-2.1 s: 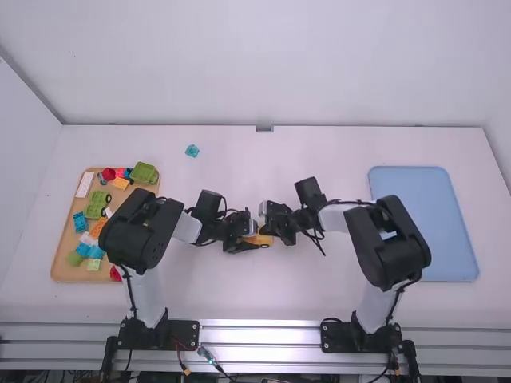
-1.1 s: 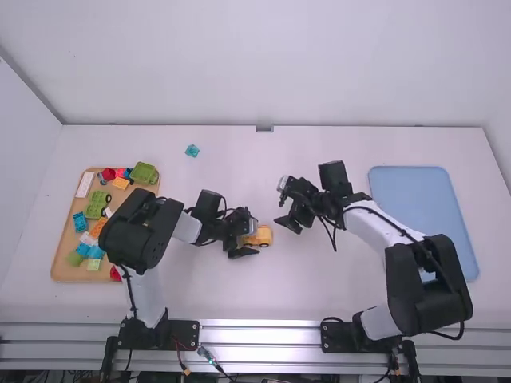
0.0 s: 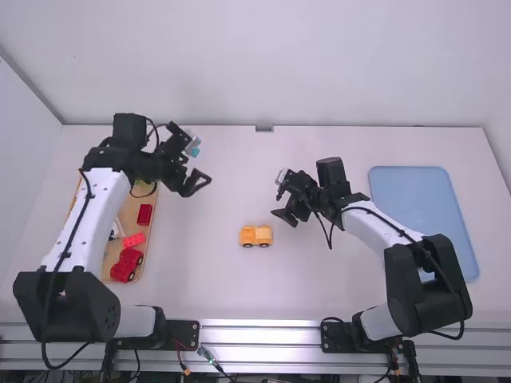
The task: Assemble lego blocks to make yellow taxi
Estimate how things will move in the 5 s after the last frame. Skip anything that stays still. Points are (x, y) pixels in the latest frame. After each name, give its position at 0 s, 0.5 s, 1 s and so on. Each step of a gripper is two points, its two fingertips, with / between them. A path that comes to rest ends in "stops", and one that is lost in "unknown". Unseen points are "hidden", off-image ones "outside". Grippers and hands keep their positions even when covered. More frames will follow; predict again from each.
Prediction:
yellow lego block: hidden (121, 183) (121, 183) (119, 184) (118, 185) (117, 186) (117, 187) (116, 186) (114, 185) (139, 172) (180, 150)
robot's left gripper: (189, 161)/(210, 181) (128, 132)/(164, 129) (93, 158)/(124, 144) (98, 180)/(120, 164) (107, 191)/(123, 178) (117, 193)/(130, 181) (115, 193)/(125, 182) (115, 192)/(121, 185) (115, 192)/(120, 185) (111, 168)/(118, 162) (178, 154)/(186, 153)
robot's right gripper: (272, 211)/(285, 183) (272, 210)/(285, 182) (272, 210)/(285, 182) (271, 208)/(285, 180) (271, 208)/(285, 181) (270, 209)/(284, 182) (270, 209)/(284, 181) (270, 209)/(284, 182) (270, 209)/(284, 182) (264, 192)/(282, 168) (253, 173)/(274, 151)

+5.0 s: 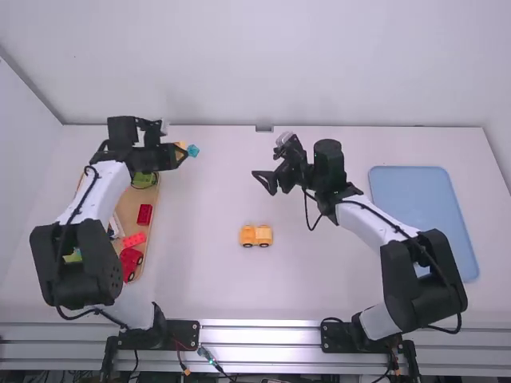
yellow lego block: (180, 150) (236, 180) (237, 179) (237, 180) (241, 182) (253, 188) (240, 199) hidden (224, 237) (222, 235) (221, 233)
robot's left gripper: (178, 154)/(186, 153) (238, 181)/(240, 188) (239, 180)/(241, 188) (241, 182)/(242, 189) (239, 175)/(244, 197) (204, 183)/(228, 191) (150, 165)/(184, 167) (110, 190)/(152, 188) (113, 190)/(153, 188) (116, 189)/(156, 188) (118, 192)/(156, 188)
robot's right gripper: (253, 173)/(274, 151) (249, 177)/(249, 159) (243, 191)/(237, 174) (236, 184)/(234, 175) (236, 182)/(235, 175) (253, 187)/(258, 183) (229, 202)/(233, 194) (219, 218)/(221, 210) (218, 241)/(220, 232) (215, 244)/(219, 216) (216, 209)/(226, 183)

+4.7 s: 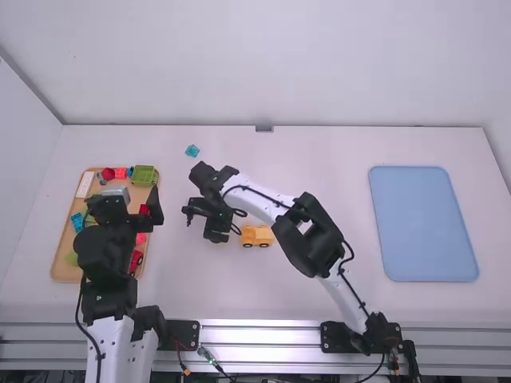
robot's left gripper: (115, 188)/(155, 186) (126, 188)/(163, 187) (172, 187)/(198, 203) (213, 201)/(220, 230) (219, 213)/(220, 241) (220, 222)/(221, 240) (222, 228)/(223, 236) (220, 228)/(227, 233) (220, 232)/(228, 229) (221, 239)/(222, 230) (216, 254)/(220, 226)
robot's right gripper: (216, 240)/(221, 212) (222, 187)/(235, 159) (270, 186)/(294, 164) (295, 184)/(325, 170) (295, 185)/(325, 171) (295, 185)/(325, 171) (295, 183)/(325, 169) (295, 178)/(325, 163) (295, 179)/(325, 163) stops

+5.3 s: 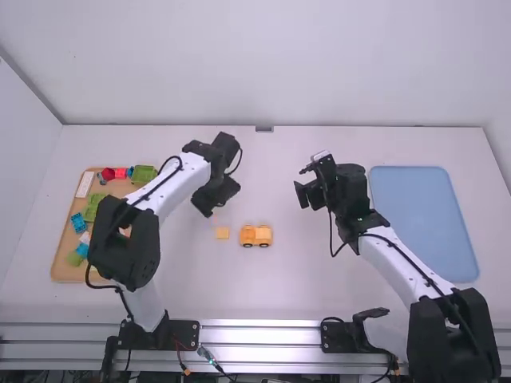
yellow lego block: (222, 232) (222, 232) (222, 232) (222, 232) (222, 232) (222, 232) (222, 232) (224, 231) (231, 229) (244, 232) (249, 231)
robot's left gripper: (209, 218)/(227, 199) (211, 167)/(233, 190) (222, 189)/(214, 218) (224, 208)/(220, 239) (223, 217)/(224, 244) (223, 226)/(225, 247) (224, 229)/(225, 238) (226, 229)/(226, 238) (233, 225)/(233, 233) (248, 230)/(248, 238) (250, 229)/(250, 237)
robot's right gripper: (295, 182)/(325, 167) (295, 181)/(325, 165) (295, 181)/(325, 165) (282, 187)/(310, 168) (275, 196)/(299, 173) (273, 198)/(297, 174) (273, 200)/(297, 175) (268, 236)/(276, 205) (264, 250)/(267, 220) (257, 243)/(258, 221) (257, 242)/(258, 226)

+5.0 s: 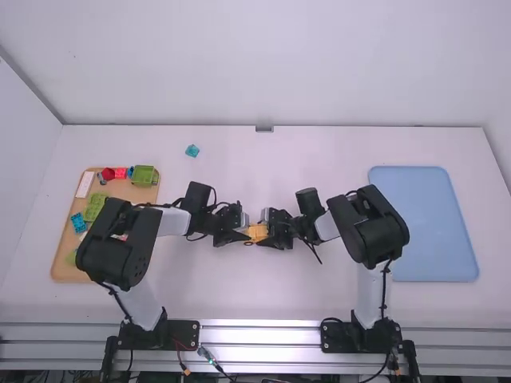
robot's left gripper: (250, 229)/(250, 237) (250, 228)/(250, 237) (250, 227)/(250, 236) (249, 220)/(250, 242) (254, 225)/(254, 226) (253, 231)/(253, 231) (255, 231)/(255, 231) (235, 188)/(243, 212) (187, 176)/(214, 185) (157, 203)/(188, 197) (99, 225)/(127, 202)
robot's right gripper: (257, 242)/(258, 226) (257, 242)/(258, 226) (257, 242)/(258, 226) (257, 242)/(258, 226) (257, 243)/(258, 226) (257, 242)/(258, 226) (258, 242)/(259, 225) (257, 242)/(258, 226) (257, 236)/(259, 220) (268, 241)/(276, 214) (273, 225)/(284, 195)

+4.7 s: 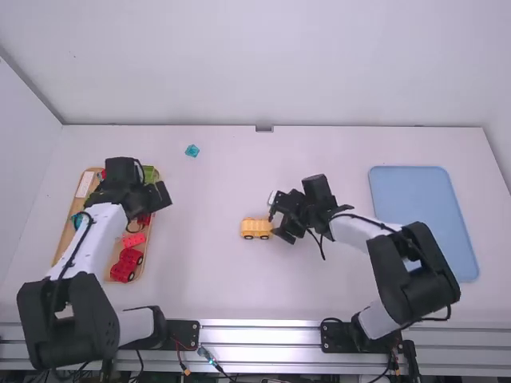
orange lego block: hidden (99, 227) (99, 227) (99, 227) (99, 227) (99, 228) (99, 228) (99, 228) (100, 229) (98, 228) (86, 212)
robot's left gripper: (134, 209)/(165, 196) (77, 232)/(105, 207) (66, 218)/(97, 215) (75, 210)/(96, 221) (81, 218)/(97, 228) (86, 225)/(98, 233) (91, 227)/(102, 234) (93, 229)/(103, 235) (93, 230)/(103, 236) (95, 232)/(101, 235) (78, 218)/(86, 220)
robot's right gripper: (271, 230)/(282, 202) (274, 222)/(286, 192) (281, 208)/(295, 179) (282, 206)/(295, 178) (281, 202)/(295, 173) stops

